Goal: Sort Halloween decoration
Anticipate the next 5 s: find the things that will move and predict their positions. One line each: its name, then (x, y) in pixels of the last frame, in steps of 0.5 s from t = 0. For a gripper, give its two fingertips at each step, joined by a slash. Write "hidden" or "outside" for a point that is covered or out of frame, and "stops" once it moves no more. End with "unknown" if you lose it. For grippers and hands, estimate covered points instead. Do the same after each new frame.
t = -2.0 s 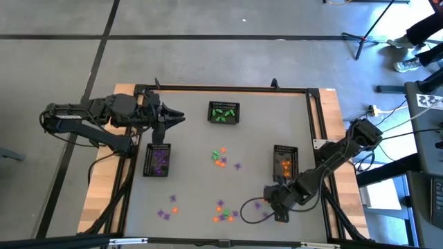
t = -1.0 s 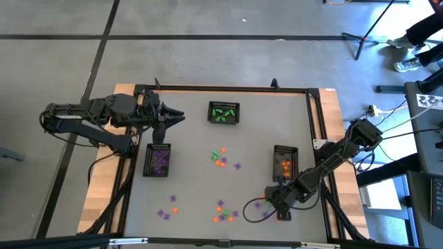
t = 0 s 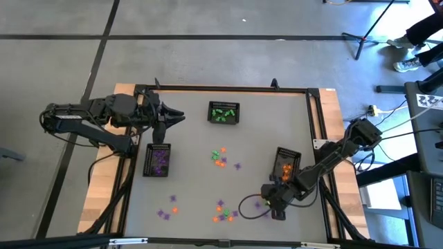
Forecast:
black basket of orange pumpkins: (286, 165) (284, 169) (285, 168) (285, 168) (285, 167) (285, 162) (286, 156) stops
small orange pumpkin: (263, 196) (254, 197) stops
purple toy spider: hidden hidden hidden hidden (273, 196) (273, 196) (273, 196) (273, 196) (273, 196) (269, 193) (251, 181)
robot's left gripper: (184, 114)/(185, 118) (184, 115)/(185, 118) (184, 115)/(185, 118) (184, 116)/(185, 119) (185, 116)/(186, 120) (190, 120)/(191, 124) stops
robot's right gripper: (265, 205)/(265, 199) (266, 208)/(266, 199) (269, 209)/(269, 199) (270, 208)/(270, 197) (284, 198)/(286, 189) (288, 181)/(291, 173) (287, 169)/(292, 163) (275, 199)/(277, 191) (274, 199)/(278, 192) (275, 197)/(276, 196) (266, 198)/(266, 198)

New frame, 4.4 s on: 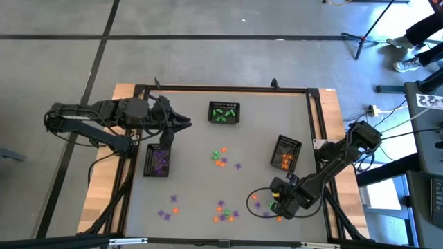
purple toy spider: (273, 196) (255, 183) (236, 170) (221, 161) (208, 154) (194, 147) stops
robot's left gripper: (191, 121)/(191, 124) (191, 121)/(191, 124) (192, 126)/(193, 129) (198, 134)/(198, 137) (189, 131)/(190, 134) (192, 143)/(192, 146) (192, 143)/(191, 146) (192, 141)/(192, 144) (189, 136)/(189, 139) (194, 143)/(194, 146) (196, 143)/(195, 147)
robot's right gripper: (275, 197)/(277, 195) (269, 199)/(269, 199) (239, 182)/(239, 182) (217, 143)/(218, 143) (192, 144)/(192, 144) stops

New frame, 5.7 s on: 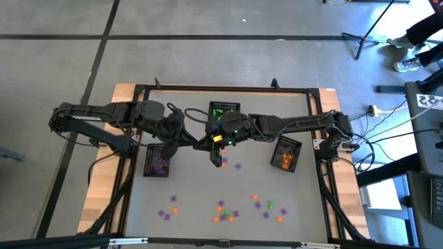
purple toy spider: (194, 146) (197, 144) hidden hidden (161, 160) stops
purple toy spider: (238, 166) (238, 166) (238, 166) (238, 166) (238, 166) hidden hidden hidden hidden hidden (228, 161)
robot's left gripper: (197, 144)/(197, 145) (197, 145)/(197, 145) (186, 144)/(186, 144) (165, 156)/(166, 156) (160, 151)/(163, 155) (167, 122)/(167, 125) (170, 122)/(171, 125) (175, 124)/(175, 127) (176, 124)/(176, 127) (176, 124)/(177, 128) (182, 127)/(182, 131)
robot's right gripper: (194, 146)/(194, 146) (194, 147)/(194, 145) (199, 153)/(200, 143) (201, 153)/(203, 144) (212, 157)/(214, 148) (234, 166)/(236, 157) (240, 162)/(244, 154) (238, 166)/(241, 159) (238, 166)/(239, 164) (240, 165)/(240, 164) (233, 161)/(233, 161)

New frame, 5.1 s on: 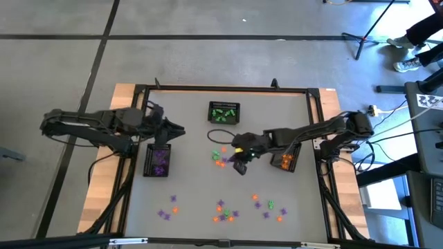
purple toy spider: (228, 161) (213, 146) (210, 140) (211, 140) (212, 141) (210, 145) hidden hidden hidden hidden hidden
robot's left gripper: (185, 130)/(185, 133) (199, 140)/(200, 144) (209, 140)/(210, 144) (212, 140)/(213, 143) (212, 144)/(212, 144) (210, 147)/(210, 147) (174, 155)/(174, 155) (156, 155)/(159, 158) (154, 155)/(159, 159) (152, 155)/(161, 161) (155, 156)/(162, 162)
robot's right gripper: (230, 160)/(230, 160) (215, 146)/(215, 146) (213, 139)/(213, 139) (213, 139)/(213, 139) (213, 140)/(213, 140) (213, 142)/(214, 140) (215, 147)/(218, 137) (215, 145)/(218, 136) (218, 143)/(222, 134) stops

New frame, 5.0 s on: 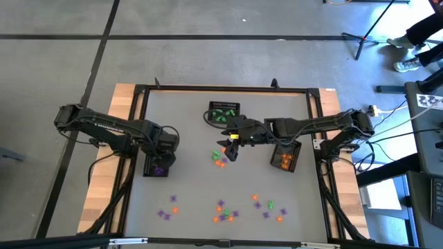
purple toy spider: (224, 160) (224, 160) (224, 160) (224, 160) (224, 160) (224, 160) hidden hidden hidden (223, 160) (213, 160)
robot's left gripper: (155, 156)/(162, 162) (158, 158)/(159, 158) (155, 155)/(162, 161) (186, 152)/(190, 156) (192, 131)/(195, 131) (192, 127)/(195, 125) (182, 128)/(189, 128) (183, 129)/(189, 130) (183, 128)/(189, 130) (183, 128)/(189, 130) (186, 132)/(190, 138)
robot's right gripper: (217, 142)/(222, 134) (217, 142)/(222, 134) (217, 142)/(222, 134) (217, 142)/(221, 133) (217, 141)/(221, 133) (217, 141)/(221, 133) (220, 155)/(224, 147) (224, 163)/(229, 156) (226, 162)/(228, 159) (227, 163)/(227, 163) (214, 163)/(214, 163)

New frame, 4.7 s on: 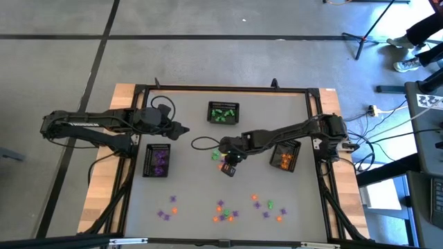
purple toy spider: (223, 160) (206, 160) (206, 160) (206, 160) (206, 160) (202, 158) hidden (160, 160) stops
robot's left gripper: (183, 128)/(189, 130) (192, 136)/(192, 147) (200, 147)/(199, 160) (206, 153)/(204, 163) (205, 159)/(205, 160) (196, 157)/(196, 157) (157, 155)/(157, 157) (164, 151)/(167, 157) (180, 137)/(179, 141) stops
robot's right gripper: (225, 162)/(225, 162) (208, 162)/(208, 162) (206, 160)/(206, 160) (206, 160)/(206, 160) (206, 160)/(206, 160) (208, 165)/(207, 161) (207, 164)/(207, 159) (212, 164)/(214, 158) (228, 166)/(232, 157) (228, 171)/(231, 162) (229, 167)/(230, 165)

